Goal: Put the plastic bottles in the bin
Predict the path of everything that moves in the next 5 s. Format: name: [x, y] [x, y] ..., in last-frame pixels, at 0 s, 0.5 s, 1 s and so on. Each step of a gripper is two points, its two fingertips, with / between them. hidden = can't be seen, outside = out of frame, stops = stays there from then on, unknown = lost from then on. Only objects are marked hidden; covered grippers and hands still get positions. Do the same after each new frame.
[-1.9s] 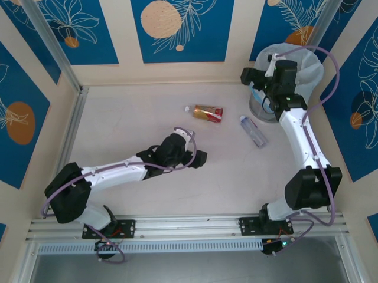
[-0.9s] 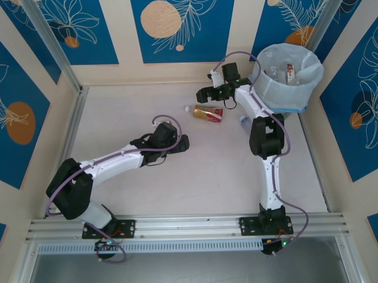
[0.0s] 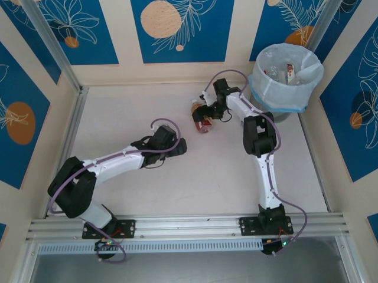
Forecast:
red and gold labelled bottle: [200, 116] [197, 131] [194, 146] [195, 146] [196, 146] [202, 136] [211, 119] [223, 94] [252, 63] [270, 50] [275, 51]
robot's left gripper: [162, 149]/[181, 145] [159, 148]/[178, 144] [155, 150]/[175, 145] [154, 152]/[173, 146] [160, 148]/[178, 145] [157, 147]/[176, 145] [158, 145]/[176, 143] [158, 145]/[176, 143] [168, 143]/[184, 143] [173, 142]/[189, 144] [174, 143]/[189, 144]
robot's right gripper: [194, 120]/[206, 118] [192, 127]/[201, 124] [189, 147]/[201, 143] [185, 149]/[203, 146] [188, 149]/[199, 147] [195, 140]/[206, 138] [204, 123]/[214, 122] [217, 96]/[227, 95] [250, 62]/[262, 62] [270, 49]/[283, 48] [267, 49]/[279, 46]

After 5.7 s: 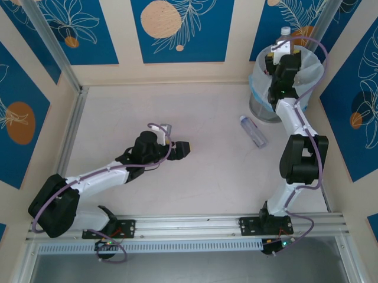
red and gold labelled bottle: [282, 52] [287, 58] [292, 65] [297, 70] stops
clear bottle with blue label: [253, 131] [253, 131] [253, 131] [253, 131] [253, 131] [254, 131] [251, 130] [249, 129] [248, 123] [247, 115] [249, 101]
robot's right gripper: [275, 54]/[294, 52] [273, 59]/[297, 60] [272, 70]/[297, 76] [250, 121]/[269, 126] [249, 130]/[267, 137] [248, 131]/[266, 136] [245, 133]/[260, 135] [242, 135]/[257, 136] [243, 135]/[254, 137] [240, 128]/[248, 128] [237, 113]/[244, 112]

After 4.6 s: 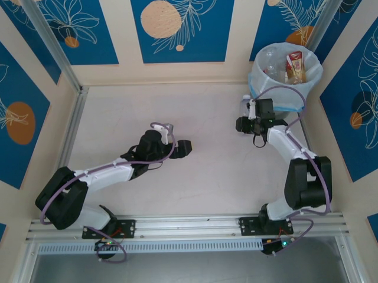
clear bottle with blue label: [246, 114] [250, 98] [253, 83] [268, 67] [286, 50] [287, 56] [285, 63] stops
robot's left gripper: [175, 144]/[190, 144] [179, 141]/[194, 143] [179, 138]/[194, 140] [179, 138]/[194, 140] [179, 138]/[194, 140] [174, 138]/[189, 139] [99, 139]/[122, 134] [87, 152]/[109, 146] [107, 143]/[127, 142] [109, 137]/[129, 137] [107, 137]/[127, 136]
robot's right gripper: [240, 125]/[248, 125] [237, 110]/[244, 109] [241, 98]/[249, 97] [260, 67]/[269, 66] [279, 57]/[290, 57] [282, 59]/[306, 59] [275, 76]/[300, 80] [265, 117]/[285, 123] [253, 134]/[272, 137] [248, 133]/[268, 135] [238, 131]/[258, 131]

